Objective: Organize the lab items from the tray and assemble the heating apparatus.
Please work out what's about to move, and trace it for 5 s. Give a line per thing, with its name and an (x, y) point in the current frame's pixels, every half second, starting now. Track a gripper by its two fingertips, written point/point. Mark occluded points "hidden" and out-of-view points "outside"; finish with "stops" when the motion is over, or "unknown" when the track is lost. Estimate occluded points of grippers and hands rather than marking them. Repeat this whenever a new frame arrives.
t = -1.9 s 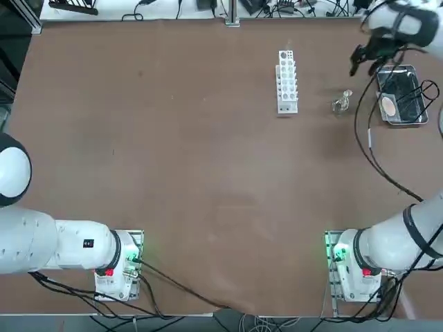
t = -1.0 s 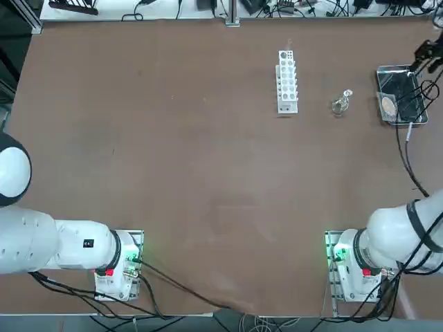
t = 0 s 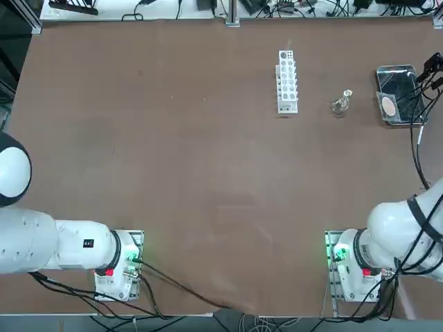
black wire tripod stand: (420, 100) (420, 100) (420, 100) (420, 100) (420, 100) (420, 100) (424, 96) (428, 89) (428, 68) (404, 46) (381, 51)
right gripper: (418, 81)/(433, 88) (417, 84)/(430, 92) (416, 85)/(428, 93) (416, 86)/(425, 93) (416, 87)/(423, 93) (417, 89)/(420, 92) (419, 84)/(422, 87) (424, 75)/(426, 77) (424, 51)/(427, 54) (399, 30)/(402, 33) (375, 36)/(378, 39)

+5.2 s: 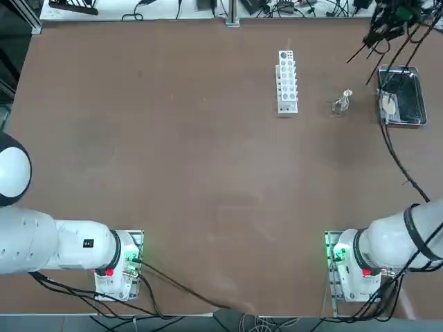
black wire tripod stand: (370, 57) (354, 81) (351, 91) (349, 95) (347, 97) (345, 98) (344, 99) stops
right gripper: (364, 44)/(368, 46) (347, 68)/(351, 71) (344, 80)/(347, 82) (342, 84)/(345, 86) (340, 86)/(344, 89) (338, 86)/(342, 89) (337, 87)/(341, 90) (337, 88)/(340, 90) (336, 88)/(341, 91) (335, 87)/(343, 93) (334, 81)/(346, 90)

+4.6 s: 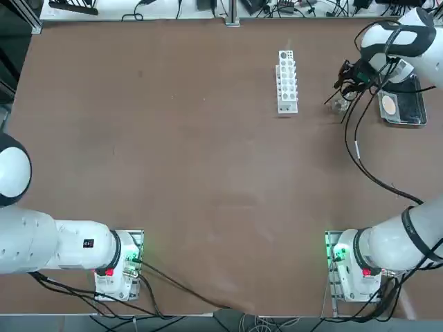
right gripper: (334, 87)/(343, 93) (334, 78)/(347, 90) (337, 66)/(351, 79) (358, 64)/(375, 74) (383, 71)/(403, 75) (390, 79)/(408, 80) (382, 86)/(398, 87) (375, 94)/(389, 94) (373, 98)/(387, 98) (374, 102)/(388, 100) (376, 104)/(389, 102)

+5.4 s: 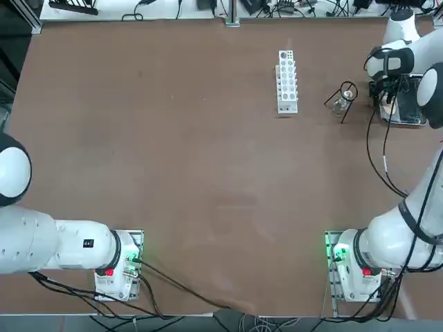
square wire gauze with white centre: (389, 105) (389, 105) (390, 105) (390, 104) (391, 102) (392, 101) (395, 98) (400, 89) (408, 76) (412, 60) hidden
right gripper: (377, 105)/(388, 103) (379, 105)/(387, 104) (383, 104)/(386, 103) (383, 102)/(387, 102) (385, 99)/(388, 98) (386, 98)/(389, 97) (389, 93)/(393, 93) (397, 84)/(401, 84) (406, 69)/(410, 68) (410, 51)/(414, 50) outside

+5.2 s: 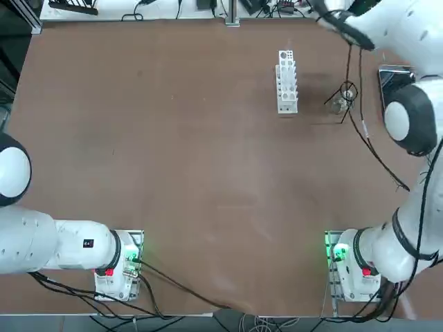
right gripper: outside outside (343, 57)/(346, 57) (343, 65)/(346, 66) (342, 74)/(344, 76) (340, 81)/(342, 83) (339, 82)/(341, 84) (339, 85)/(341, 87) (339, 88)/(340, 90) stops

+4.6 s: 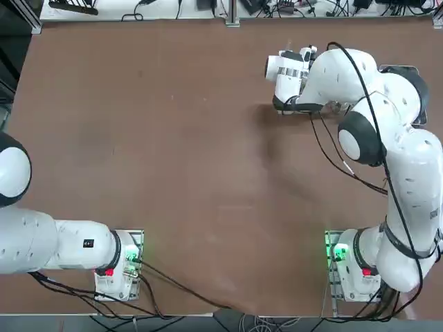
right gripper: (338, 89)/(339, 91) (338, 89)/(339, 91) (338, 90)/(339, 92) (337, 90)/(339, 92) (337, 90)/(340, 93) (335, 87)/(340, 94) (333, 81)/(339, 90) (332, 74)/(339, 84) (331, 66)/(339, 77) (342, 39)/(351, 50) (353, 28)/(363, 38)

